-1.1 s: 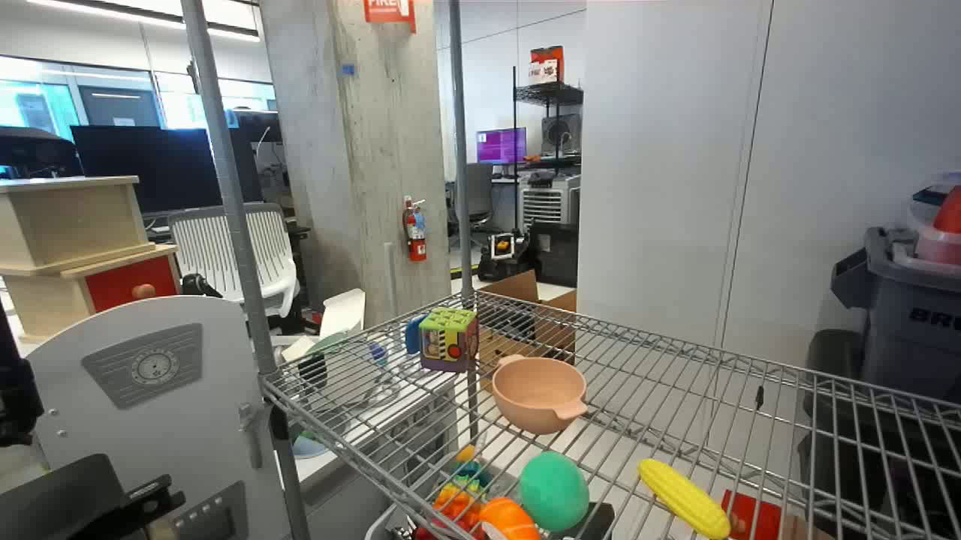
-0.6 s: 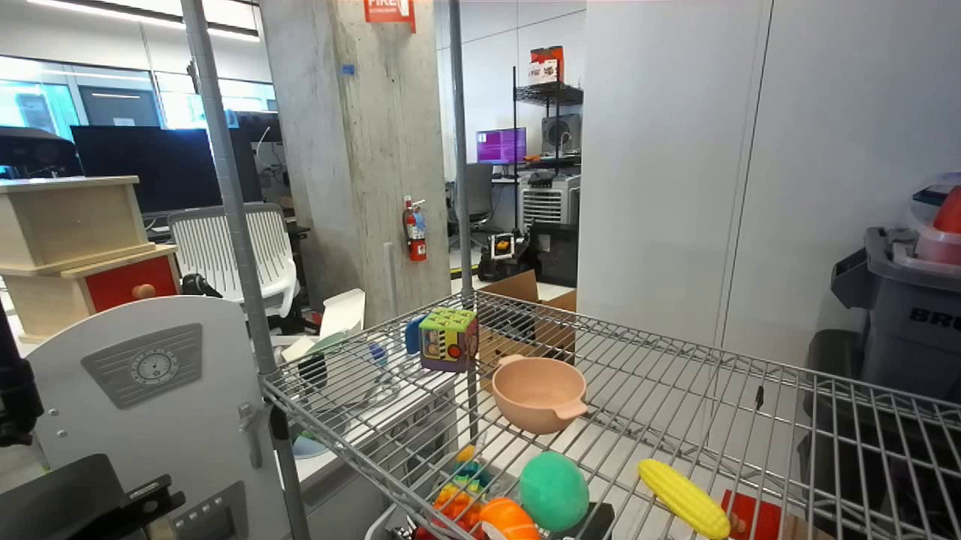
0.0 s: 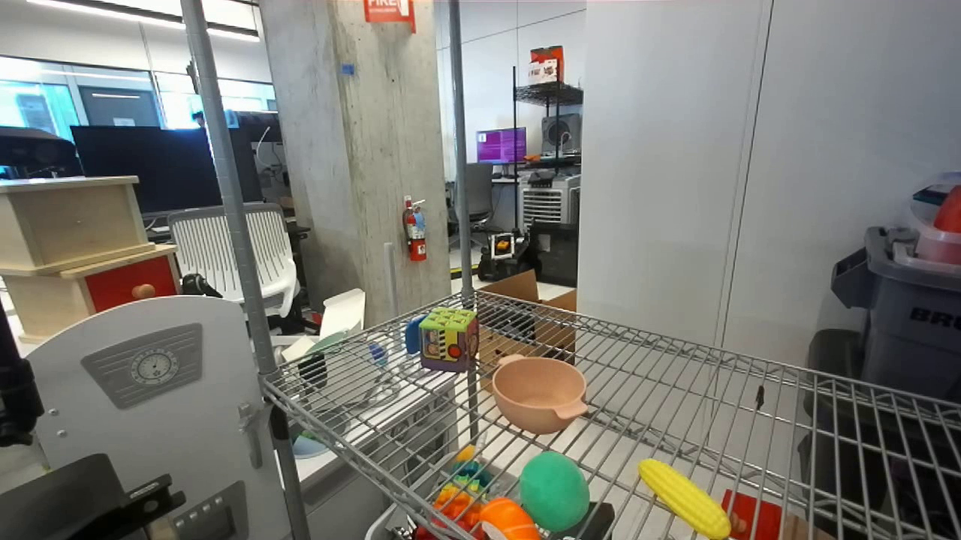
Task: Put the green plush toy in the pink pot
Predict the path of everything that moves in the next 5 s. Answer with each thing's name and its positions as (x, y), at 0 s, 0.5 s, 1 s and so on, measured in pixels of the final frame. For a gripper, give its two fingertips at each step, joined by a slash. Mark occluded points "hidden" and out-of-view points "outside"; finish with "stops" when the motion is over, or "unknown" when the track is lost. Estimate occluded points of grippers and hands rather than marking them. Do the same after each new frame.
green plush ball: (554, 490) (554, 490) (554, 490) (554, 490) (552, 496) (550, 504) (543, 499) (542, 478) (546, 404) (541, 370) (533, 354)
gripper: outside (594, 239)/(420, 246) (606, 445)/(500, 416) (607, 463)/(524, 435) (608, 461)/(529, 431) (631, 516)/(544, 475) (583, 504)/(521, 474) (554, 476)/(534, 467) (562, 404)/(551, 400) (524, 314)/(515, 312) (523, 300)/(515, 299)

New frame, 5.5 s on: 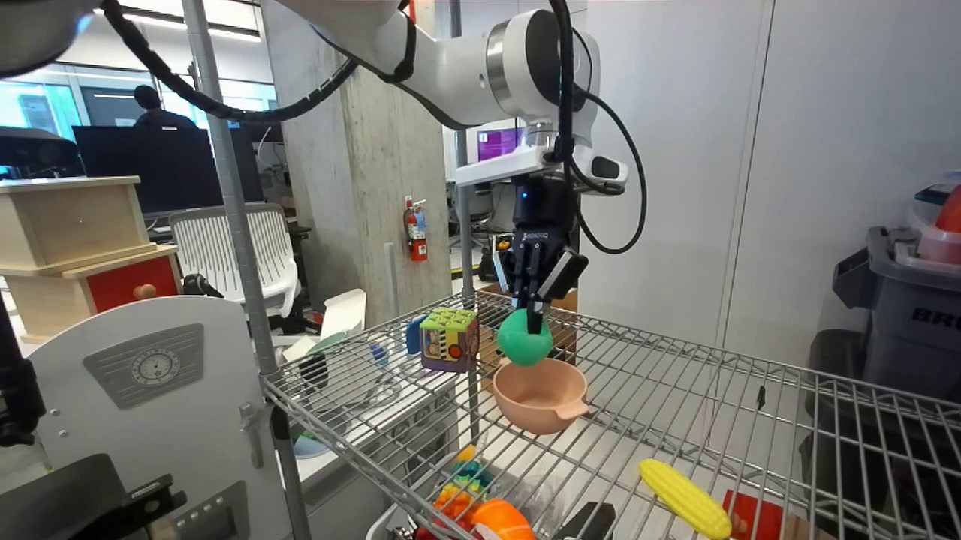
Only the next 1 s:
green plush ball: (524, 337) (528, 362) (533, 387)

